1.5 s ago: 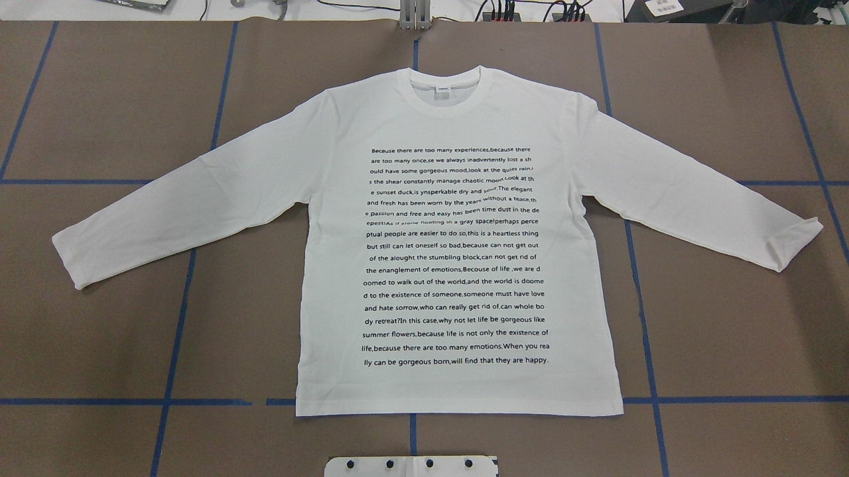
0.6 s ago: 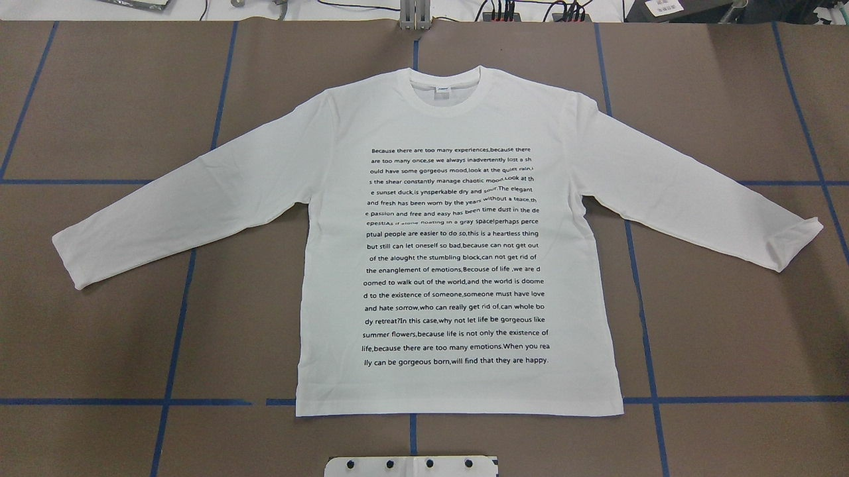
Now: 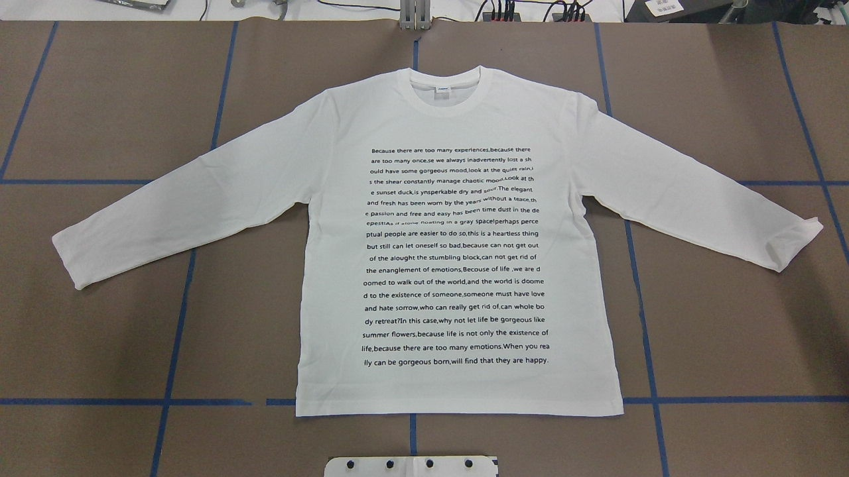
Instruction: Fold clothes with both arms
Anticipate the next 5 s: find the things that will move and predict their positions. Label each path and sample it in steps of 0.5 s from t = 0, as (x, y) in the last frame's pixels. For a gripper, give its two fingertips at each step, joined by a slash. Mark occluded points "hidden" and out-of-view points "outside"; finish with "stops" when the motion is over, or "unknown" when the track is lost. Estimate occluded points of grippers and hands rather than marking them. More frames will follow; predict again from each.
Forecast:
robot's right gripper: outside (791, 211)/(836, 206) (756, 222)/(801, 220) (757, 226)/(799, 225) (752, 232)/(791, 230) (755, 237)/(794, 235) (761, 242)/(798, 240) (776, 243)/(783, 242) (787, 238)/(788, 238) (728, 186)/(730, 186) (592, 72)/(593, 72)

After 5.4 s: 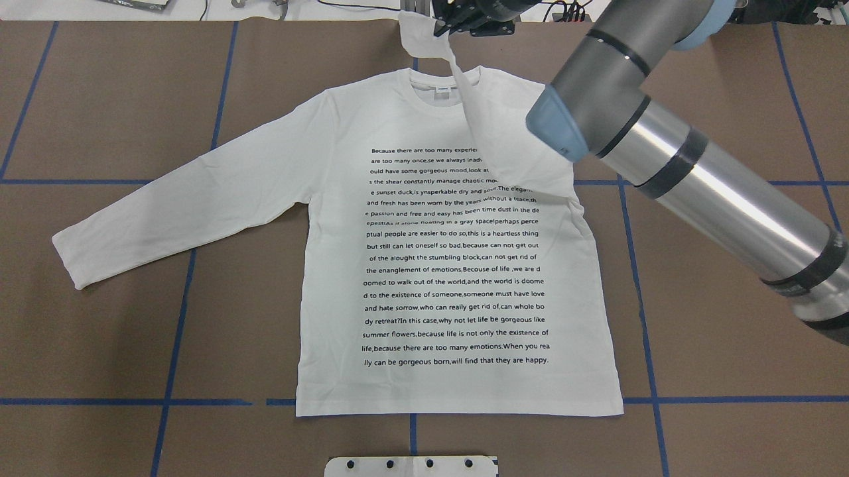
robot's left gripper: outside outside outside outside outside outside outside (3, 220)/(54, 211) (23, 244)/(73, 236) (39, 262)/(85, 254) (46, 265)/(89, 257)
robot's right gripper: (441, 32)/(442, 32) (375, 108)/(376, 109) (341, 148)/(342, 148) (341, 165)/(342, 165) (324, 179)/(349, 182) (317, 176)/(368, 184) (396, 151)/(450, 153) (534, 127)/(591, 122) (626, 119)/(682, 111) (633, 119)/(689, 111) (633, 119)/(689, 111)

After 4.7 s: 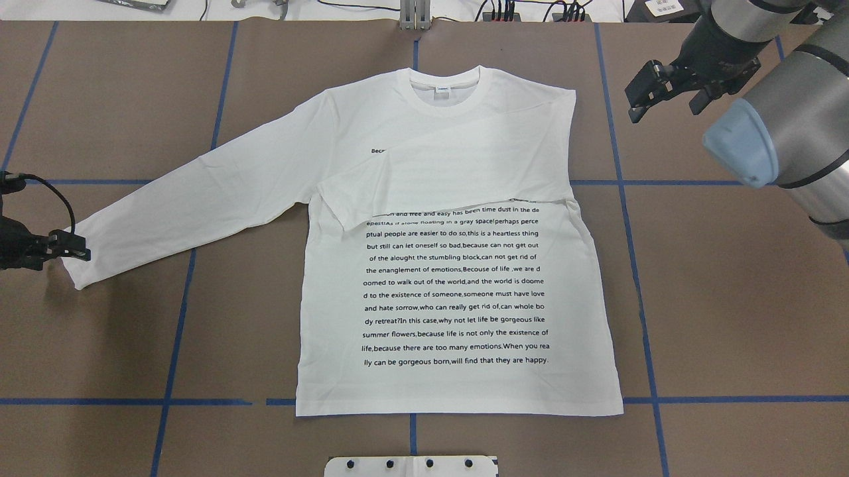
white long-sleeve printed shirt: (415, 241) (415, 241) (415, 241) (415, 241) (420, 241) (428, 241) (438, 242) (446, 243) stops
robot's left gripper: (43, 265)/(88, 257) (49, 264)/(88, 257) (62, 264)/(84, 260) (78, 262)/(81, 261) (98, 251)/(99, 251) (189, 194)/(190, 194) (300, 118)/(302, 117) (422, 32)/(423, 31) (496, 60)/(498, 59) (514, 106)/(515, 105) (537, 172)/(538, 172)
robot's right gripper: (633, 119)/(689, 111) (633, 119)/(688, 111) (632, 118)/(688, 110) (632, 118)/(688, 110) (644, 122)/(700, 115) (680, 154)/(737, 145) (699, 172)/(755, 164) (717, 181)/(774, 173) (737, 187)/(793, 177) stops

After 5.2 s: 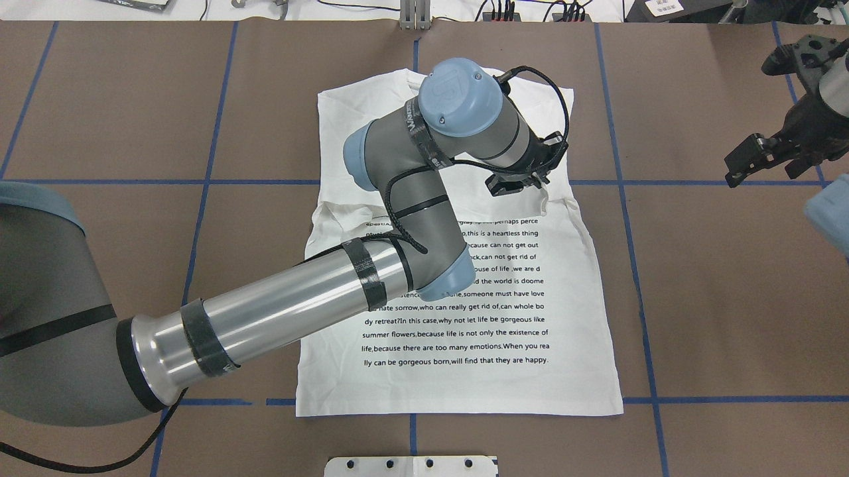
robot's left gripper: (542, 181)/(544, 180) (534, 193)/(574, 167) (503, 200)/(551, 174) (388, 235)/(439, 222) (278, 275)/(332, 269) (260, 290)/(315, 286) (262, 294)/(317, 290) (263, 295)/(318, 291) (263, 296)/(318, 292) (260, 298)/(313, 294) (240, 341)/(293, 333)
robot's right gripper: (731, 183)/(786, 175) (726, 181)/(781, 173) (695, 180)/(747, 176) (628, 227)/(680, 230) (592, 309)/(646, 312) (590, 371)/(643, 371) (586, 396)/(636, 396) (589, 399)/(627, 399) (596, 400)/(622, 400) (608, 400)/(609, 400) (602, 399)/(604, 399)

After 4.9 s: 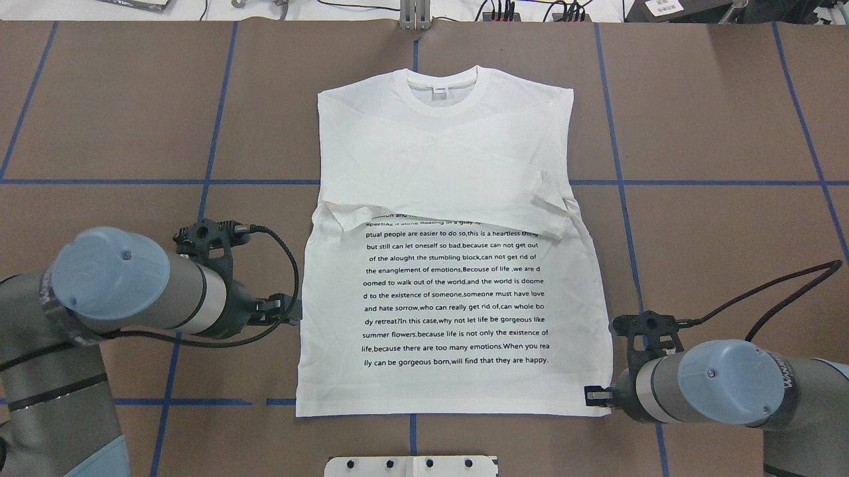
white long-sleeve printed shirt: (451, 248) (451, 248) (451, 248) (451, 248) (451, 248) (451, 248) (451, 249) (447, 255) (446, 272) (446, 306) (446, 317)
robot's left gripper: (243, 325)/(296, 318) (253, 392)/(303, 384) (282, 409)/(326, 403) (286, 403)/(323, 399) (290, 405)/(320, 401) (294, 405)/(315, 403) (307, 405)/(309, 405) (301, 407)/(302, 407) (285, 417)/(287, 417) (261, 469)/(263, 469) (262, 466)/(264, 465)
robot's right gripper: (603, 400)/(605, 400) (602, 396)/(604, 396) (602, 392)/(604, 392) (602, 390)/(604, 390) (603, 388)/(604, 388) (602, 388)/(604, 388) (603, 387)/(604, 387) (608, 377)/(610, 377) (637, 394)/(639, 394) (661, 456)/(663, 456) (658, 416)/(660, 416)

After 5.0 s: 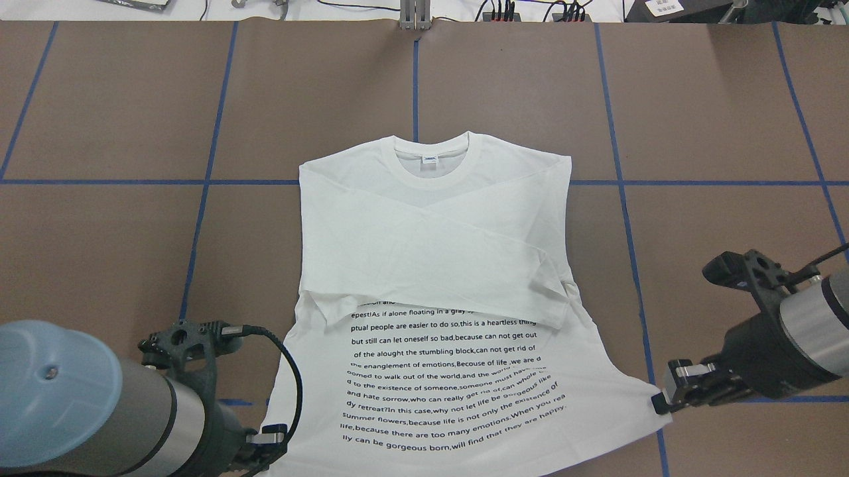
white long-sleeve printed shirt: (446, 317) (442, 267) (442, 243) (441, 226) (442, 216) stops
robot's left gripper: (263, 461)/(265, 461) (272, 358)/(274, 357) (261, 246)/(263, 246) (274, 180)/(276, 180) (287, 148)/(288, 148) (292, 147)/(293, 147) (294, 147)/(296, 147) (301, 144)/(303, 144) (290, 147)/(309, 144) (263, 147)/(311, 138) (250, 151)/(301, 141)
robot's right gripper: (656, 409)/(658, 410) (619, 295)/(621, 295) (612, 207)/(614, 207) (603, 144)/(604, 144) (586, 117)/(587, 117) (576, 113)/(578, 113) (574, 120)/(576, 121) (562, 125)/(564, 125) (545, 130)/(569, 133) (557, 137)/(600, 144) (586, 194)/(631, 203)

